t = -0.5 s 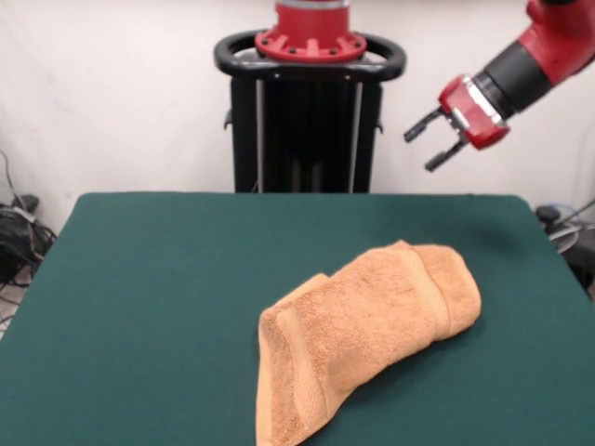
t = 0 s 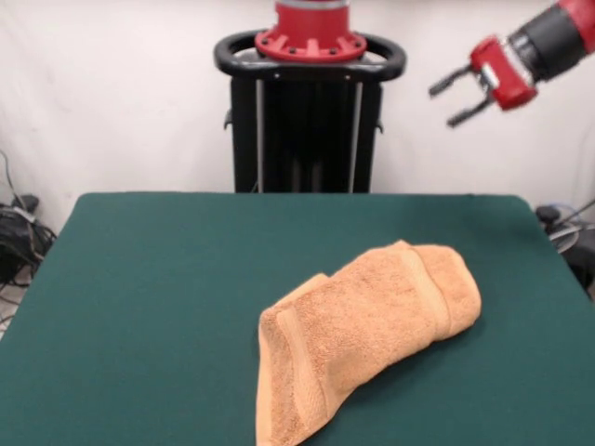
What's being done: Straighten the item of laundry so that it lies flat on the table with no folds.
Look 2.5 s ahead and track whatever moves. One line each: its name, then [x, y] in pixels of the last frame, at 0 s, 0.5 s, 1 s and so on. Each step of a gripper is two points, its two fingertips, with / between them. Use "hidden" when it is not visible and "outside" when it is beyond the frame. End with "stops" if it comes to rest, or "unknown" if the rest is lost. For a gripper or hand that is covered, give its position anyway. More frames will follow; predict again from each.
gripper: [445, 137]/[431, 116] [470, 27]/[457, 4] [492, 21]/outside [475, 47]/[463, 24] [461, 70]/[449, 51] [460, 90]/[448, 73]

